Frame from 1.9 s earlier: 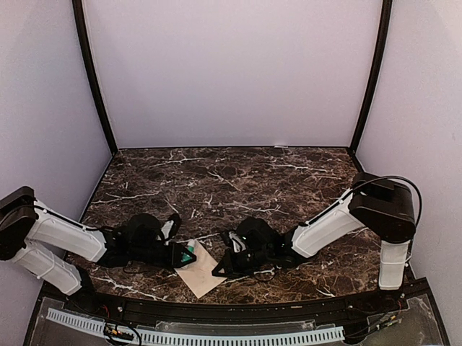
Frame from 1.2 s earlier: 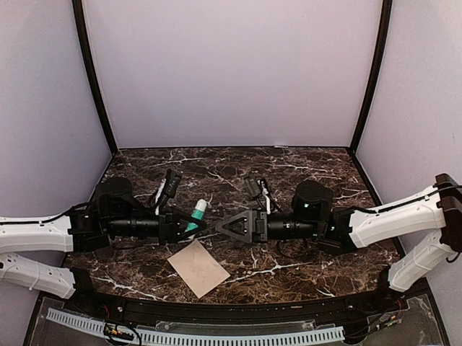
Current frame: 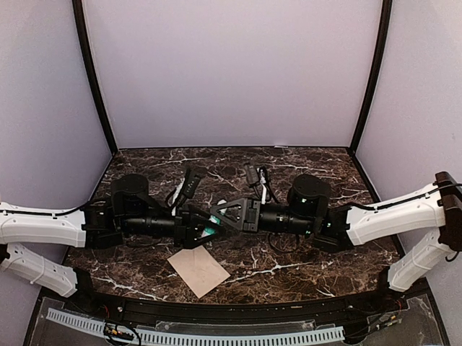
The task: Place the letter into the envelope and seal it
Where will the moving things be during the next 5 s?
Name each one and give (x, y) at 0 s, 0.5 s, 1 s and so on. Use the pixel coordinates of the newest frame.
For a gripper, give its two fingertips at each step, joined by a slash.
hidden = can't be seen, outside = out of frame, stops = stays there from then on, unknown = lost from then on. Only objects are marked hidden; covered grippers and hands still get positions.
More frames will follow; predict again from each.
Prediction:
green and white glue stick: (214, 220) (219, 221) (222, 221) (222, 221) (226, 223) (230, 224) (220, 210) (213, 204) (216, 205) (221, 210) (219, 207)
robot's left gripper: (219, 222)/(224, 230) (205, 216)/(219, 227) (214, 225)/(223, 233) (219, 227)/(222, 230) (224, 230)/(226, 233) (227, 238)/(227, 241) (214, 218)/(218, 221) (210, 217)/(215, 219) (212, 219)/(216, 221) (221, 225)/(222, 228) (222, 226)/(223, 229)
robot's right gripper: (212, 210)/(214, 211) (220, 206)/(224, 207) (221, 207)/(225, 208) (221, 207)/(226, 208) (224, 208)/(227, 208) (227, 218)/(227, 213) (240, 197)/(250, 199) (209, 202)/(222, 205) (210, 207)/(215, 208) (217, 213)/(217, 211) (224, 214)/(222, 206)

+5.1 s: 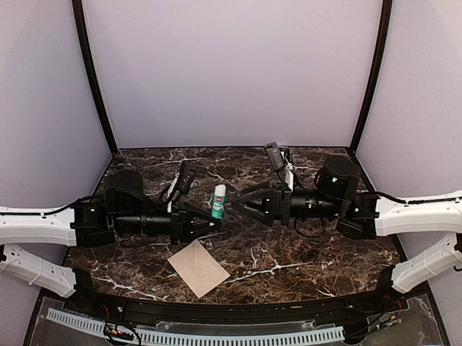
green and white glue stick: (218, 205) (209, 208) (212, 209) (217, 208) (223, 211) (222, 214) (212, 203) (211, 207) (215, 213) (218, 218) (213, 214)
robot's left gripper: (218, 220)/(220, 223) (207, 220)/(212, 222) (210, 222)/(215, 224) (214, 225)/(218, 227) (225, 227)/(227, 229) (227, 234)/(225, 237) (215, 216)/(218, 218) (209, 219)/(213, 220) (213, 226)/(217, 227) (223, 238)/(222, 241) (217, 224)/(220, 227)
robot's right gripper: (232, 204)/(235, 197) (227, 206)/(240, 208) (206, 210)/(216, 211) (208, 212)/(214, 213) (216, 214)/(218, 212) (219, 223)/(217, 220) (225, 197)/(238, 196) (204, 207)/(216, 207) (208, 211)/(212, 211) (213, 224)/(211, 221) (216, 200)/(224, 194)

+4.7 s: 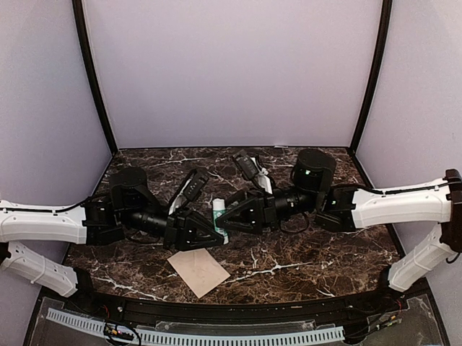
green and white glue stick: (220, 221) (207, 207) (205, 208) (208, 218) (209, 217) (211, 215) (222, 212) (235, 216) (236, 224) (234, 229) (232, 233)
robot's left gripper: (224, 237)/(223, 240) (207, 219)/(211, 221) (205, 220)/(210, 222) (211, 233)/(213, 235) (215, 229)/(215, 232) (216, 230)/(217, 232) (193, 224)/(206, 228) (128, 218)/(151, 214) (132, 230)/(147, 229) (138, 231)/(147, 230) (140, 230)/(146, 230)
robot's right gripper: (216, 224)/(212, 216) (211, 202)/(227, 201) (198, 207)/(206, 206) (202, 218)/(205, 217) (204, 220)/(206, 215) (204, 219)/(205, 217) (218, 209)/(221, 207) (230, 221)/(233, 218) (230, 227)/(233, 224) (228, 233)/(231, 230) (226, 237)/(229, 234)

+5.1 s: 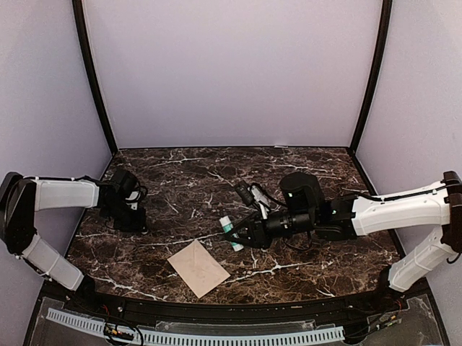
green and white glue stick: (232, 234) (233, 245) (229, 257) (226, 259) (225, 258) (225, 259) (225, 261) (226, 263) (230, 267) (232, 268) (231, 264)
small white cap: (144, 231) (173, 222) (199, 228) (205, 235) (207, 239) (208, 241) (209, 244) (212, 249) (219, 255) stops
robot's left gripper: (141, 230)/(146, 229) (162, 213)/(166, 213) (200, 230)/(200, 230) (204, 236)/(203, 236) (205, 240)/(203, 240) (206, 243)/(204, 243) (206, 243)/(205, 243) (209, 250)/(208, 250) (215, 256)/(215, 257) (221, 257)/(221, 258) (221, 255)/(221, 256)
robot's right gripper: (226, 237)/(229, 234) (229, 247)/(231, 243) (225, 266)/(226, 262) (221, 264)/(222, 260) (221, 264)/(221, 260) (221, 265)/(222, 261) (220, 266)/(221, 262) (221, 268)/(222, 264) (224, 268)/(226, 265) (228, 271)/(229, 268) (229, 263)/(233, 249)

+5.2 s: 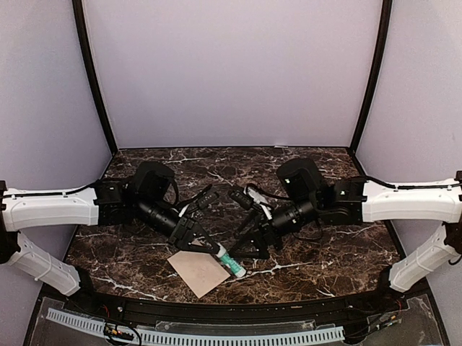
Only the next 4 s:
green and white glue stick: (230, 262) (179, 215) (143, 198) stops
small white cap: (220, 251) (180, 212) hidden hidden (138, 191) stops
robot's left gripper: (216, 249)/(217, 250) (161, 206)/(166, 207) (139, 191)/(144, 192) (133, 192)/(148, 195) (124, 172)/(148, 173) (76, 200)/(97, 187) (88, 192)/(110, 186) (97, 184)/(120, 182) (106, 183)/(129, 184)
robot's right gripper: (230, 254)/(235, 237) (244, 220)/(258, 205) (251, 213)/(270, 202) (253, 212)/(272, 202) (259, 198)/(282, 192) (336, 171)/(357, 179) (355, 185)/(378, 190) (348, 180)/(372, 182) (345, 179)/(369, 178)

